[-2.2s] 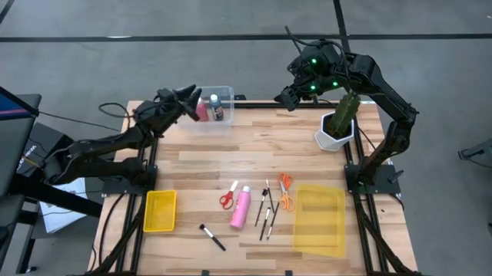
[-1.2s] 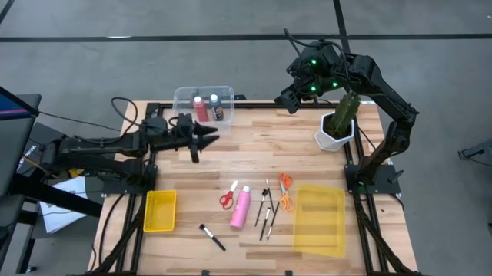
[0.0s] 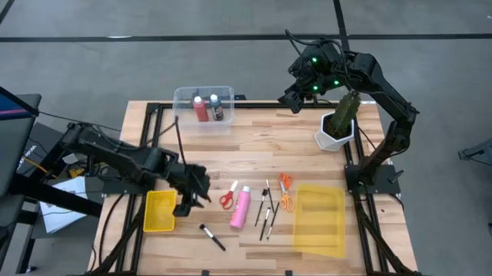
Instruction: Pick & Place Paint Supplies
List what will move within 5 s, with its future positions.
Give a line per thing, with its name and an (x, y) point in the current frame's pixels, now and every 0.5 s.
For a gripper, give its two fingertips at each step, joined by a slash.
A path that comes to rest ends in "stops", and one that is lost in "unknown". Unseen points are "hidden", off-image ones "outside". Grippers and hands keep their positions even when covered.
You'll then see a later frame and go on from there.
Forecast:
wide black paintbrush: (213, 238) (213, 238) (213, 238) (213, 238) (213, 238) (213, 238) (213, 238) (212, 236) (211, 233) (213, 220) (231, 160)
robot's left gripper: (206, 200)/(203, 207) (199, 216)/(195, 223) (202, 221)/(198, 227) (205, 221)/(201, 227) (204, 221)/(199, 227) (203, 221)/(197, 227) (204, 222)/(198, 227) (205, 224)/(200, 229) (203, 226)/(203, 226) (198, 216)/(198, 216) (212, 162)/(212, 162)

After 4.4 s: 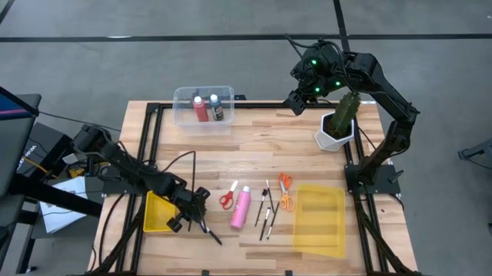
wide black paintbrush: (210, 232) (227, 172) (245, 113) (263, 110) (265, 106) (265, 106) (266, 105) (267, 104) (287, 112) (299, 124) (311, 162)
robot's left gripper: (198, 220)/(198, 220) (206, 176)/(206, 176) (228, 105)/(228, 105) (247, 100)/(247, 100) (249, 96)/(249, 96) (247, 93)/(247, 93) (247, 95)/(247, 95) (238, 82)/(238, 84) (212, 59)/(216, 62) (208, 55)/(212, 58) (209, 54)/(213, 57)
robot's right gripper: (282, 104)/(289, 97) (276, 101)/(281, 94) (270, 102)/(273, 95) (267, 99)/(270, 92) (260, 111)/(262, 104) (258, 115)/(259, 108) (259, 113)/(259, 111) (262, 111)/(262, 110) (284, 117)/(285, 116) (292, 125)/(293, 124) (307, 164)/(309, 164)

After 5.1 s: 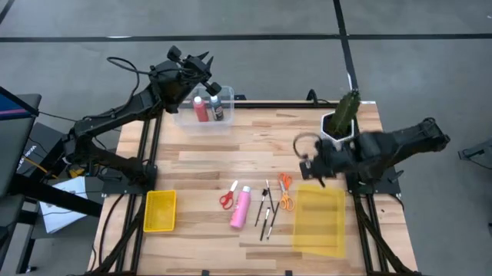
wide black paintbrush: (314, 171) (319, 202) (315, 205) (307, 201) (300, 198) (304, 208) (316, 225) (325, 232) (327, 229) (328, 226) (322, 213)
robot's right gripper: (308, 174)/(309, 174) (315, 208)/(317, 207) (314, 215)/(316, 215) (306, 202)/(307, 202) (298, 200)/(300, 199) (301, 211)/(302, 210) (314, 229)/(316, 229) (327, 237)/(328, 237) (333, 237)/(334, 236) (335, 235)/(337, 233) (318, 215)/(320, 214)

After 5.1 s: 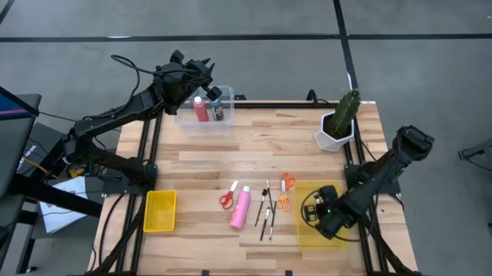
robot's left gripper: (211, 60)/(214, 63) (211, 67)/(214, 70) (221, 94)/(223, 98) (215, 125)/(217, 128) (215, 165)/(218, 168) (223, 182)/(229, 186) (221, 195)/(226, 199) stops
robot's right gripper: (318, 212)/(320, 211) (308, 207)/(315, 207) (303, 181)/(309, 181) (314, 155)/(317, 152) (314, 155)/(317, 151) (319, 156)/(320, 151) (323, 153)/(324, 149) stops

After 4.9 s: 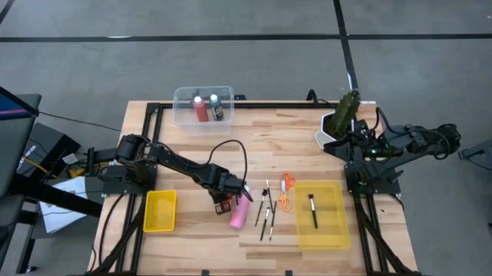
red scissors: (228, 197) (228, 197) (228, 197) (228, 197) (228, 197) (227, 196) (230, 193) (206, 192) (183, 193) (166, 207) (161, 210)
robot's left gripper: (220, 193)/(221, 197) (222, 194)/(223, 198) (225, 195)/(226, 199) (223, 195)/(224, 199) (223, 196)/(223, 196) (221, 193)/(221, 193) (221, 192)/(221, 192) (206, 185)/(206, 185) (177, 196)/(177, 196) (152, 212)/(152, 212) (154, 214)/(154, 214)
robot's right gripper: (323, 150)/(323, 146) (323, 150)/(323, 146) (323, 150)/(323, 146) (323, 150)/(323, 146) (323, 150)/(323, 146) (323, 150)/(323, 146) (323, 150)/(323, 146) (323, 149)/(323, 145) (323, 144)/(323, 140) (324, 140)/(324, 137) (324, 137)/(325, 134)

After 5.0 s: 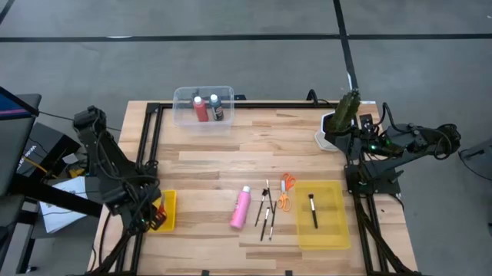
robot's left gripper: (154, 214)/(154, 214) (154, 215)/(156, 216) (156, 217)/(159, 220) (185, 201)/(186, 203) (209, 166)/(211, 170) (211, 156)/(212, 160) stops
robot's right gripper: (324, 137)/(325, 134) (324, 136)/(325, 133) (324, 136)/(325, 133) (324, 136)/(325, 133) (324, 135)/(325, 132) (324, 133)/(325, 131) (316, 139)/(318, 136) (297, 142)/(300, 136) (280, 154)/(282, 147) (274, 168)/(274, 162) (281, 179)/(279, 173)

